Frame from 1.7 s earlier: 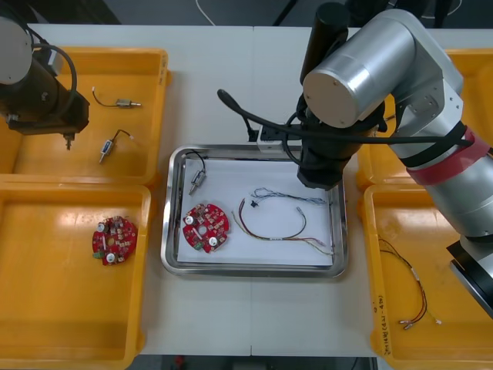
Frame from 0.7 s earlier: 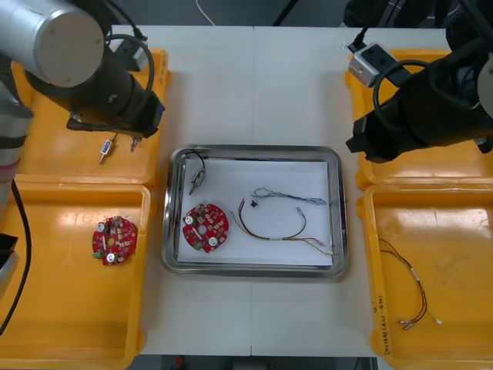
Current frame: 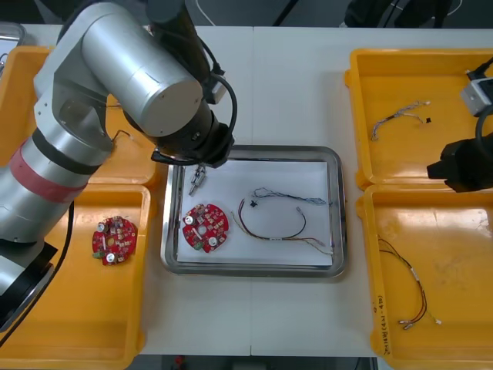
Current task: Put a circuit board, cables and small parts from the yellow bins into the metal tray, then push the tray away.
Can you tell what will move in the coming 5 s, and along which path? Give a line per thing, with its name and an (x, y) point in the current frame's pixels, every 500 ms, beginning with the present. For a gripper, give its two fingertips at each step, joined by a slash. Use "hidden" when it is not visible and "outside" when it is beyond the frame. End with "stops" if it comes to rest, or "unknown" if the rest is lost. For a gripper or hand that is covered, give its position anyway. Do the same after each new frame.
small silver solenoid with black lead: (201, 167) (210, 174) stops
left gripper: (196, 165)/(206, 169) (205, 172)/(214, 176) (208, 174)/(219, 179) (207, 174)/(220, 180) (199, 167)/(213, 173) (182, 149)/(195, 155) (158, 137)/(170, 141) (107, 146)/(118, 142) (75, 168)/(79, 159) (53, 189)/(54, 179) (43, 206)/(45, 196)
right gripper: (429, 178)/(428, 166) (459, 200)/(458, 189) (472, 212)/(471, 202) (473, 219)/(472, 209) (472, 224)/(471, 213) (468, 224)/(468, 213) (454, 222)/(453, 211) (399, 210)/(395, 200) (349, 219)/(346, 208) (306, 236)/(306, 225) (279, 251)/(280, 238)

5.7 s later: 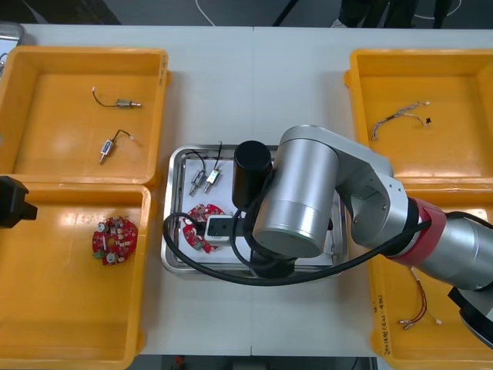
small silver solenoid with black lead: (213, 177) (213, 177) (213, 177) (213, 177) (213, 177) (213, 173) (213, 166) (210, 155) (214, 138) (215, 124) (216, 111)
small silver solenoid with black lead: (198, 177) (198, 177) (198, 177) (198, 177) (198, 177) (198, 175) (198, 167) (195, 156) (199, 140) (201, 126) (202, 113)
metal tray with white liner: (254, 211) (254, 211) (254, 211) (254, 211) (254, 211) (254, 208) (254, 200) (250, 186) (253, 168) (253, 152) (253, 138)
round red circuit board: (206, 227) (206, 227) (206, 227) (206, 227) (206, 227) (206, 224) (206, 216) (203, 203) (207, 184) (208, 168) (208, 154)
twisted grey cable: hidden hidden hidden hidden hidden (283, 193) (283, 186) (280, 174) (282, 156) hidden hidden
red, black and yellow cable: (279, 230) (279, 230) (279, 230) (279, 230) (279, 230) (279, 227) (279, 219) (275, 205) (277, 187) (278, 171) (278, 158)
right gripper: (264, 265)/(266, 251) (259, 277)/(261, 263) (257, 280)/(259, 266) (256, 278)/(257, 266) (254, 275)/(255, 268) (254, 271)/(255, 267) (254, 263)/(254, 259) (250, 247)/(250, 243) (251, 226)/(251, 222) (251, 208)/(251, 204) (250, 192)/(251, 188)

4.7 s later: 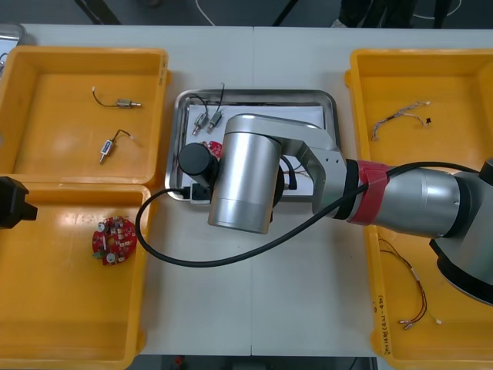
small silver solenoid with black lead: (216, 118) (216, 107) (215, 99) (215, 87) (214, 76) (217, 66) (224, 58) (227, 54) hidden (228, 54) (228, 54)
small silver solenoid with black lead: (201, 120) (202, 109) (201, 101) (202, 88) (201, 77) (204, 68) (210, 59) (213, 56) hidden (214, 55) (214, 55)
metal tray with white liner: (253, 146) (253, 133) (252, 125) (252, 111) (251, 99) (252, 89) (257, 82) (260, 79) stops
round red circuit board: (208, 161) (207, 149) (206, 140) (207, 127) (207, 114) (210, 105) (215, 97) (218, 94) stops
red, black and yellow cable: (278, 165) (277, 153) (277, 143) (276, 130) (275, 117) (277, 108) (280, 102) (283, 100) stops
right gripper: (250, 200)/(251, 197) (250, 187)/(250, 183) (250, 177)/(250, 173) (250, 162)/(250, 158) (249, 148)/(250, 144) (250, 138)/(251, 134) (253, 130)/(254, 127) (255, 130)/(257, 122) (255, 137)/(257, 125) (263, 152)/(265, 139) (289, 155)/(290, 142)

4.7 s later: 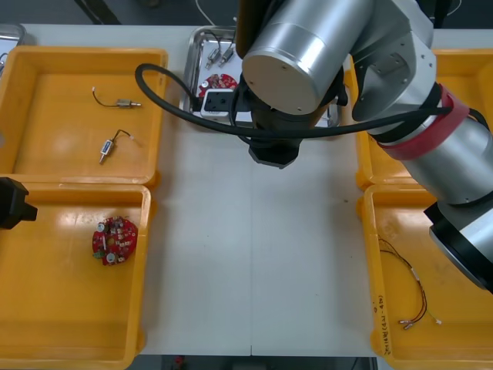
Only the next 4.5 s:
right gripper: (269, 159)/(271, 146) (303, 152)/(303, 139) (369, 155)/(365, 144) (451, 179)/(449, 169) (473, 204)/(471, 193) (481, 210)/(479, 198) (488, 215)/(487, 204) stops

